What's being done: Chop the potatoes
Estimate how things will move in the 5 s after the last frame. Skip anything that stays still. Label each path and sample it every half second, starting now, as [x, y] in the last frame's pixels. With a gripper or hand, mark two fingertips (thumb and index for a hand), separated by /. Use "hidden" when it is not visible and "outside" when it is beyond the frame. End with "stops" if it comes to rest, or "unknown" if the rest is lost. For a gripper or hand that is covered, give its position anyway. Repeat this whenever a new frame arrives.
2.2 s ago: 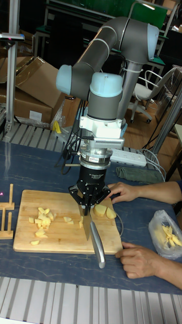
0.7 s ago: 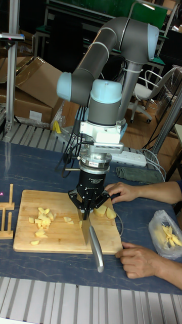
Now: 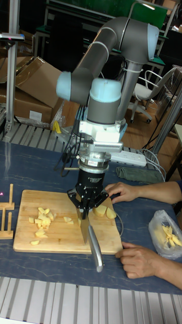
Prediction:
steel kitchen knife: [88, 231] [88, 228] [89, 225] [89, 223] [89, 219] [88, 217] [88, 215] [88, 215] [88, 216] [88, 219] [87, 224]
wooden cutting board: [68, 222] [68, 222] [68, 222] [68, 222] [68, 222] [68, 222] [68, 222] [68, 222] [66, 222] [64, 223] [64, 225]
small potato strip: [81, 223] [80, 223] [79, 222] [78, 222] hidden hidden [89, 226] [84, 226] [81, 226] [80, 227] [79, 227]
thick potato chunk: [100, 210] [100, 210] [100, 210] [100, 210] [100, 210] [100, 210] [100, 210] [100, 210] [99, 210] [97, 210] [96, 210]
black robot gripper: [83, 219]/[85, 219] [83, 216]/[85, 216] [84, 213]/[86, 213] [84, 211]/[86, 211] [84, 207]/[85, 207] [83, 205]/[85, 205] [83, 204]/[85, 204] [83, 203]/[85, 203] [83, 204]/[85, 204] [83, 207]/[85, 207] [82, 211]/[84, 211]
hand on the left: [113, 202]/[104, 197] [113, 202]/[104, 197] [113, 202]/[104, 198] [113, 202]/[104, 198] [113, 202]/[104, 198] [113, 202]/[104, 198] [113, 202]/[104, 198] [113, 202]/[104, 198] [111, 202]/[103, 199] [109, 202]/[101, 199] [108, 202]/[101, 198]
hand on the right: [122, 243]/[116, 256] [109, 234]/[102, 244] [96, 225]/[89, 231] [85, 218]/[78, 222] [94, 220]/[89, 222] [93, 220]/[89, 222] [93, 220]/[88, 222] [90, 222]/[84, 225] [102, 231]/[93, 236] [119, 242]/[106, 248] [119, 242]/[107, 248]

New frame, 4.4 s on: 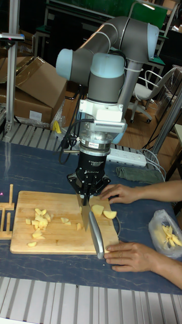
steel kitchen knife: [88, 218] [87, 223] [86, 228] [85, 231] [85, 232] [86, 233] [85, 234] [85, 235] [85, 235] [86, 233] [87, 232]
wooden cutting board: [65, 223] [64, 224] [63, 226] stops
black robot gripper: [83, 206]/[85, 206] [82, 210]/[84, 210] [81, 215]/[83, 215] [81, 218]/[83, 218] [81, 220]/[83, 220] [81, 221]/[83, 221] [81, 221]/[83, 221] [80, 222]/[82, 222] [81, 222]/[83, 222] [81, 221]/[83, 221] [82, 220]/[84, 220]
hand on the left: [109, 202]/[101, 199] [108, 202]/[101, 198] [107, 202]/[100, 197] [106, 202]/[100, 196] [106, 202]/[100, 196] [106, 202]/[100, 196] [106, 202]/[100, 196] [106, 202]/[100, 196] [122, 188]/[118, 181] [156, 162]/[155, 150] outside

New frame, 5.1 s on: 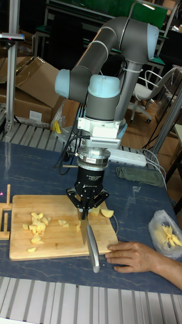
steel kitchen knife: [87, 232] [87, 233] [86, 234] [86, 235] [87, 231] [88, 227] [88, 229] [88, 231] [88, 234] [88, 235] [88, 236]
black robot gripper: [82, 220]/[84, 220] [82, 221]/[84, 221] [82, 222]/[84, 222] [81, 223]/[83, 223] [82, 219]/[84, 219] [84, 215]/[86, 215] [84, 216]/[86, 216] [84, 219]/[86, 219] [83, 222]/[85, 222] [83, 222]/[85, 222] [83, 223]/[85, 223]

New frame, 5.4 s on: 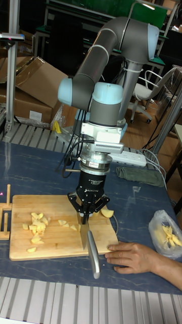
steel kitchen knife: [87, 237] [88, 235] [89, 234] [90, 234] [91, 234] [90, 235] [89, 236] [89, 238] [88, 238] [89, 231] [89, 234]
black robot gripper: [83, 224]/[85, 224] [84, 223]/[86, 223] [85, 222]/[87, 222] [85, 222]/[87, 222] [86, 222]/[88, 222] [85, 222]/[87, 222] [85, 223]/[87, 223] [84, 225]/[86, 225] [83, 225]/[85, 225] [84, 219]/[86, 219] [84, 221]/[86, 221]
hand on the left: outside outside outside outside outside outside outside outside [125, 190]/[116, 187] [109, 202]/[102, 197] [109, 202]/[102, 197]

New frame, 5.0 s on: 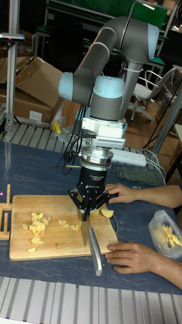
steel kitchen knife: [89, 234] [89, 234] [88, 233] [88, 234] [87, 235] [87, 236] [85, 233] [83, 230] [85, 231] [87, 231] [88, 232]
small potato strip: [78, 227] [78, 227] [78, 227] [78, 227] [78, 227] [78, 227] [75, 227] [72, 227] stops
black robot gripper: [84, 221]/[86, 221] [83, 222]/[85, 222] [83, 221]/[85, 221] [83, 221]/[85, 221] [82, 223]/[84, 223] [82, 224]/[84, 224] [80, 221]/[82, 221] [78, 217]/[80, 217] [80, 218]/[82, 218] [82, 219]/[84, 219] [84, 220]/[86, 220]

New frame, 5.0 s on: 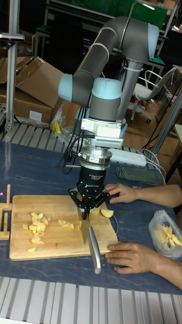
steel kitchen knife: [88, 232] [88, 233] [88, 232] [87, 229] [87, 227] [88, 227] [87, 229] [87, 231] [85, 229] [83, 225] [81, 221]
small potato strip: [72, 227] [72, 227] [72, 227] [72, 227] [72, 227] [72, 227] [72, 227] [72, 227] [71, 226] [70, 226] [69, 225]
black robot gripper: [84, 220]/[86, 220] [83, 220]/[85, 220] [83, 219]/[85, 219] [82, 217]/[84, 217] [82, 215]/[84, 215] [83, 215]/[85, 215] [82, 217]/[84, 217] [82, 219]/[84, 219] [80, 217]/[82, 217] [78, 213]/[80, 213] [75, 209]/[77, 209]

